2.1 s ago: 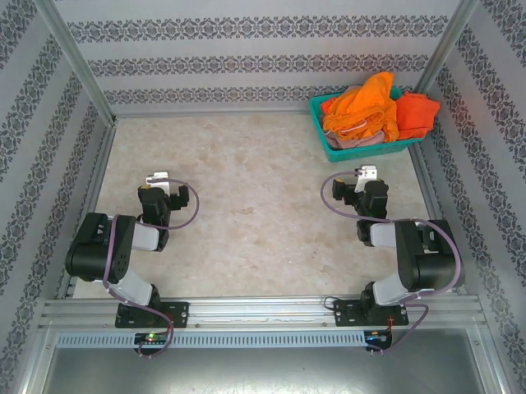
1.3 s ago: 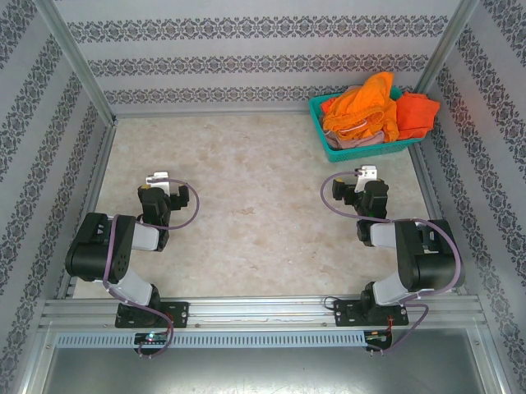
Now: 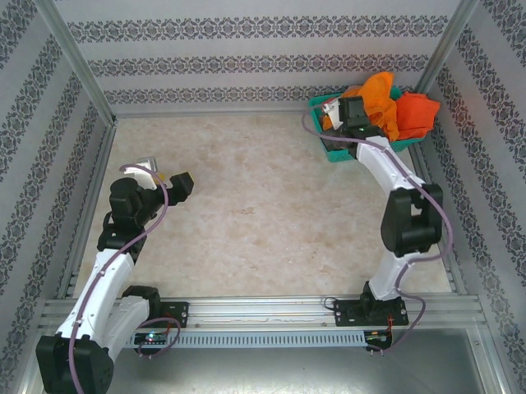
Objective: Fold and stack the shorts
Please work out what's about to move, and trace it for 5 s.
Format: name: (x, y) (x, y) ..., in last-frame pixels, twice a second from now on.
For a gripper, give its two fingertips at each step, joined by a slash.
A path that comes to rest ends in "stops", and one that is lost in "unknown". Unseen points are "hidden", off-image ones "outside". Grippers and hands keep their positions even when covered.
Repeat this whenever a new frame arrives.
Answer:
orange drawstring shorts: (363, 109) (366, 108) (365, 103) (339, 89) (252, 112) (245, 174) (242, 199) stops
robot's left gripper: (164, 175)/(188, 173) (168, 177)/(191, 174) (169, 178)/(191, 174) (169, 174)/(190, 170) (163, 158)/(185, 155) (149, 179)/(171, 168) (156, 214)/(171, 200) (167, 218)/(179, 206) (177, 198)/(177, 198) (175, 184)/(175, 184) (174, 179)/(174, 179)
robot's right gripper: (331, 136)/(357, 122) (334, 129)/(351, 114) (342, 115)/(342, 115) (345, 49)/(346, 48) (294, 54)/(295, 53) (299, 177)/(319, 164) (298, 179)/(319, 166) (301, 186)/(322, 173) (309, 196)/(330, 180) (317, 212)/(329, 196) (320, 203)/(321, 203)

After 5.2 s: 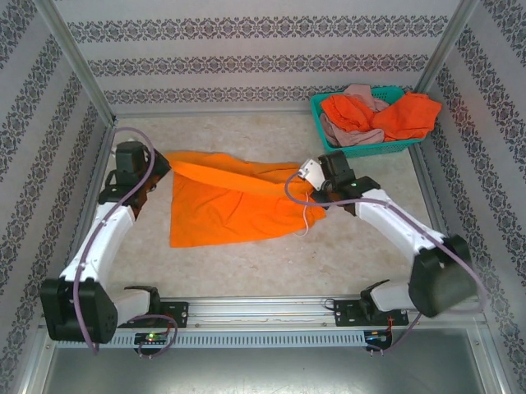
orange drawstring shorts: (239, 199) (226, 181) (230, 172) (235, 173) (236, 180) (235, 181) (232, 186) stops
robot's left gripper: (162, 160)/(162, 160) (115, 117)/(115, 117) (133, 94)/(133, 94) (152, 83)/(173, 68) (158, 141)/(179, 123) (182, 219)/(202, 202) (174, 221)/(192, 202) (154, 227)/(170, 207) (155, 263)/(164, 249) (157, 263)/(165, 252) (160, 264)/(168, 255)
robot's right gripper: (320, 187)/(320, 187) (321, 167)/(321, 167) (317, 145)/(318, 145) (302, 104)/(326, 101) (285, 146)/(310, 147) (279, 192)/(301, 196) (275, 212)/(294, 220) (282, 183)/(303, 189) (297, 185)/(318, 187) stops

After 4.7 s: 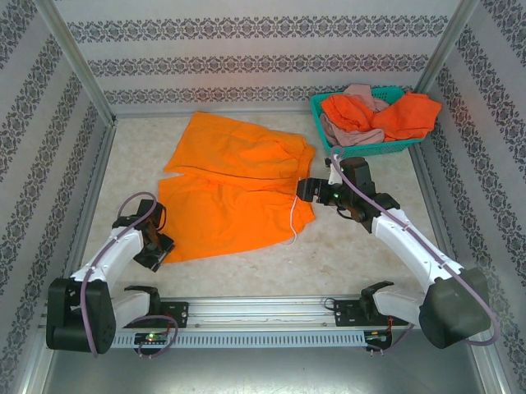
orange drawstring shorts: (230, 190) (230, 190) (230, 185) (230, 184) (228, 185) (218, 190) (208, 195) (209, 203) (213, 202) (218, 199) (219, 198)
robot's left gripper: (158, 264)/(167, 254) (162, 262)/(166, 257) (162, 232)/(162, 232) (162, 228)/(162, 228) (163, 228)/(163, 228) (140, 199)/(140, 199) (112, 173)/(112, 173) (122, 162)/(122, 162) (141, 155)/(141, 155) (153, 152)/(164, 145) (150, 160)/(174, 141)
robot's right gripper: (299, 187)/(321, 189) (299, 189)/(320, 190) (292, 217)/(309, 199) (306, 224)/(308, 206) (307, 223)/(306, 216) (301, 214)/(301, 214) (300, 209)/(301, 208) (302, 207)/(302, 207) (303, 200)/(303, 199) (302, 193)/(311, 188) (279, 172)/(302, 175)

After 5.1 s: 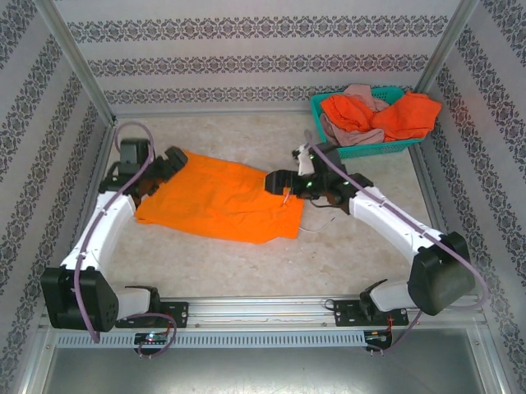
robot's left gripper: (160, 177)/(181, 158) (177, 213)/(193, 193) (174, 220)/(191, 200) (169, 222)/(185, 202) (167, 207)/(182, 186) (170, 195)/(185, 176) (234, 180)/(255, 170) (287, 195)/(299, 191) (284, 208)/(292, 205) (281, 208)/(284, 207) (272, 198)/(274, 197)
robot's right gripper: (267, 184)/(288, 187) (253, 213)/(275, 222) (261, 214)/(280, 224) (278, 206)/(296, 219) (277, 183)/(293, 197) (277, 185)/(294, 198) (304, 171)/(327, 175) (316, 191)/(336, 200) (307, 202)/(324, 212) (293, 204)/(306, 214) (289, 203)/(301, 213)

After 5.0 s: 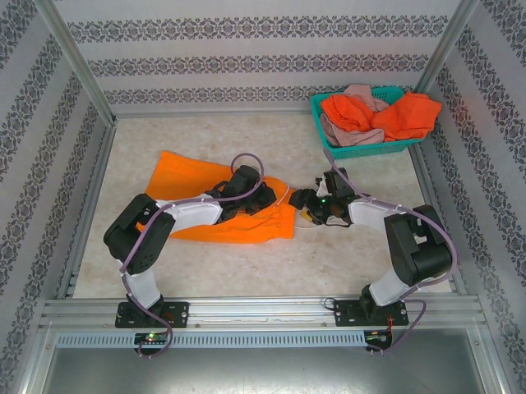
orange drawstring shorts: (212, 203) (212, 203) (211, 203) (211, 203) (211, 203) (209, 202) (209, 204) (229, 215) (270, 223) (304, 217) (328, 213)
robot's left gripper: (272, 198)/(274, 197) (268, 211)/(269, 211) (268, 211)/(268, 211) (268, 212)/(268, 212) (268, 212)/(268, 212) (268, 212)/(268, 212) (259, 210)/(263, 208) (230, 191)/(252, 182) (211, 197)/(236, 187) (210, 201)/(234, 191) (208, 204)/(233, 194)
robot's right gripper: (289, 203)/(301, 213) (285, 205)/(297, 215) (283, 204)/(297, 216) (284, 205)/(297, 216) (283, 205)/(296, 216) (283, 205)/(295, 215) (277, 204)/(277, 205) (306, 203)/(306, 203) (344, 194)/(345, 194) (381, 182)/(381, 182) (378, 162)/(379, 162)

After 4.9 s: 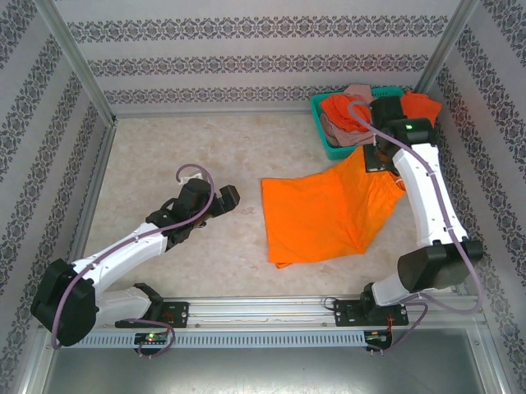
orange drawstring shorts: (332, 213) (312, 217) (303, 223) (308, 223) (336, 222) (364, 221) (387, 221) (393, 221) (399, 221) stops
robot's left gripper: (208, 203)/(233, 193) (208, 207)/(233, 197) (203, 207)/(226, 196) (201, 205)/(224, 193) (200, 206)/(223, 194) (197, 208)/(220, 195) (194, 211)/(216, 197) stops
robot's right gripper: (383, 164)/(384, 164) (327, 169)/(328, 168) (254, 193)/(274, 196) (254, 198)/(273, 204) (262, 208)/(279, 215) (303, 201)/(322, 209) (341, 205)/(364, 213) (338, 143)/(366, 147) (339, 109)/(365, 110) (345, 127)/(364, 127) (352, 129)/(353, 129)

